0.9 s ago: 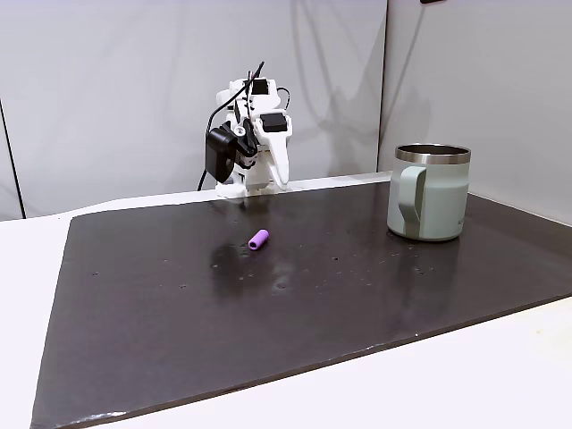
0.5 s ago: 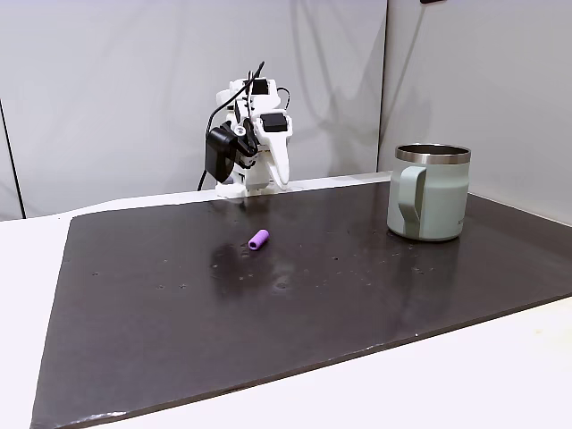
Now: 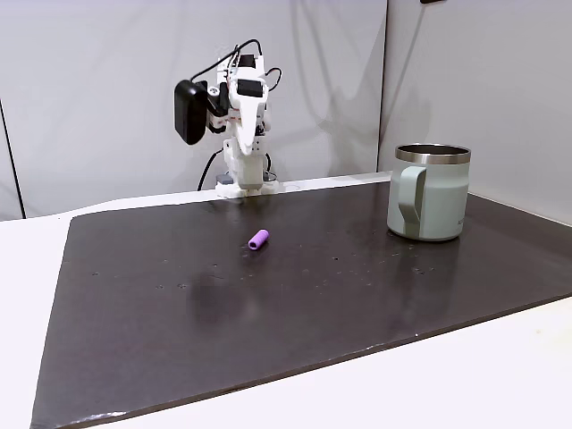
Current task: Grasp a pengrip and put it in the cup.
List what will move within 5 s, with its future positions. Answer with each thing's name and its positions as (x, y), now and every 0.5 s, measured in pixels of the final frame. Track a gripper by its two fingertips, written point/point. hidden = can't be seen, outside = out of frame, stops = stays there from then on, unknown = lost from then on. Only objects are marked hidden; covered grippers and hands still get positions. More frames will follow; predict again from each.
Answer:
purple pen grip: (258, 240) (258, 240) (258, 240) (258, 240) (258, 240) (261, 228) (265, 208) (270, 188) (348, 140) (406, 120) (426, 127)
white robot gripper: (246, 155)/(248, 151) (220, 145)/(222, 142) (209, 155)/(217, 151) (222, 193)/(243, 189) (235, 231)/(269, 228) (246, 233)/(280, 230) (255, 211)/(281, 209) (265, 189)/(282, 188) (341, 143)/(358, 139) (400, 123)/(416, 119) (422, 129)/(451, 118)

